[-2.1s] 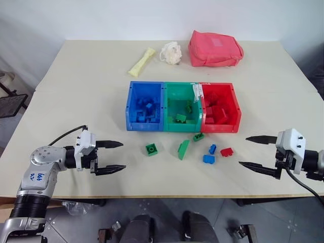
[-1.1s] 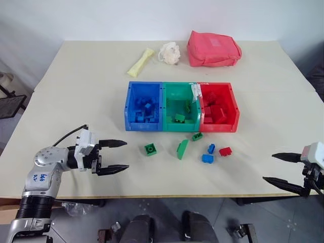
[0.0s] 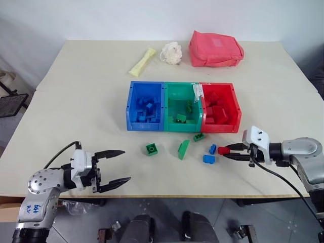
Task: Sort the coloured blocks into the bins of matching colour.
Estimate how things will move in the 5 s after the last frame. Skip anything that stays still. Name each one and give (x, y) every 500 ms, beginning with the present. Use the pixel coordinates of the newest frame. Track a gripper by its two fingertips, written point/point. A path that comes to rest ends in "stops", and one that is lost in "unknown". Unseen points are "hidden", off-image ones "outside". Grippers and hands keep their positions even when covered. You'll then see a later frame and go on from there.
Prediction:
red block: (223, 150) (222, 91) (208, 101) stops
narrow blue block: (213, 149) (213, 149) (213, 149) (213, 149) (213, 149) hidden hidden (215, 147) (215, 147) (206, 135) (177, 115)
left gripper: (126, 152)/(131, 178) (130, 139)/(135, 164) (133, 135)/(137, 160) (131, 142)/(135, 166) (133, 146)/(135, 171) (133, 147)/(136, 173) (133, 148)/(136, 173) (132, 147)/(136, 172) (133, 147)/(137, 171) (129, 137)/(139, 160) (123, 123)/(139, 142)
right gripper: (224, 147)/(222, 155) (226, 87)/(218, 96) (225, 100)/(214, 120) (254, 147)/(249, 170) (219, 140)/(214, 162) (209, 142)/(208, 154) (209, 144)/(208, 149) (215, 138)/(211, 152) (215, 140)/(210, 152) (204, 130)/(201, 140) (176, 105)/(171, 119)

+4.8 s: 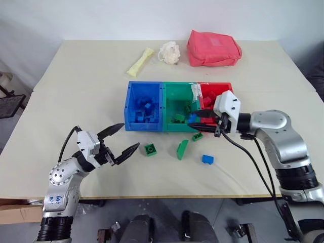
narrow blue block: (192, 119) (153, 109) (145, 116) (148, 118) stops
square blue block: (209, 159) (206, 159) (206, 159) (208, 159) (208, 159) (209, 160) (204, 150) (184, 128) (165, 114) (150, 103) (150, 103)
left gripper: (125, 124)/(140, 143) (120, 123)/(137, 140) (132, 135)/(142, 157) (135, 143)/(141, 167) (136, 148)/(140, 173) (134, 157)/(138, 183) (134, 146)/(143, 169) (133, 136)/(145, 156) (135, 132)/(148, 152) (140, 131)/(151, 153) (136, 139)/(143, 161)
right gripper: (191, 113)/(187, 125) (154, 94)/(146, 111) (174, 106)/(168, 130) (222, 139)/(217, 162) (212, 147)/(208, 169) (205, 154)/(202, 168) (200, 146)/(197, 155) (187, 127)/(183, 140) (178, 119)/(173, 138) (184, 123)/(179, 147) (238, 145)/(233, 168)

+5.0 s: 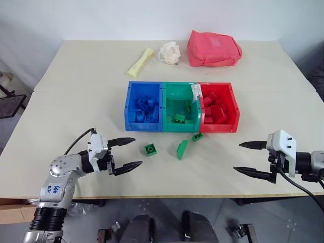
narrow green block: (198, 137) (198, 137) (198, 137) (198, 138) (197, 137) (182, 119) (179, 115) stops
curved green block: (182, 149) (182, 149) (182, 149) (182, 149) (182, 149) (182, 149) (182, 149) (182, 149) (182, 149) (180, 149) (180, 132)
left gripper: (136, 139)/(143, 161) (136, 139)/(143, 163) (137, 140)/(143, 164) (137, 139)/(143, 162) (139, 137)/(146, 160) (144, 132)/(152, 155) (145, 135)/(151, 158) (140, 139)/(143, 164) (136, 147)/(141, 172) (135, 146)/(141, 171) (132, 147)/(139, 169)
right gripper: (238, 145)/(233, 168) (222, 140)/(212, 158) (205, 135)/(191, 148) (202, 134)/(190, 144) (200, 132)/(191, 141) (190, 101)/(176, 118) (200, 120)/(191, 141) (207, 135)/(201, 158) (183, 137)/(179, 158) (177, 142)/(175, 159) (186, 134)/(184, 154)

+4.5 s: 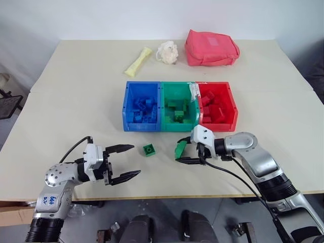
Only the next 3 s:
curved green block: (180, 149) (180, 132) (179, 115) (179, 105) (183, 105) stops
square green block: (149, 150) (149, 150) (149, 150) (149, 150) (151, 149) (157, 149) (179, 112)
left gripper: (135, 146)/(141, 171) (132, 147)/(139, 169) (128, 147)/(138, 167) (122, 153)/(133, 171) (143, 145)/(154, 163) (156, 144)/(162, 153) (175, 107)/(185, 118)
right gripper: (177, 142)/(175, 159) (186, 134)/(184, 154) (195, 127)/(192, 149) (206, 130)/(204, 154) (202, 130)/(199, 154) (212, 133)/(206, 157) (235, 118)/(218, 136)

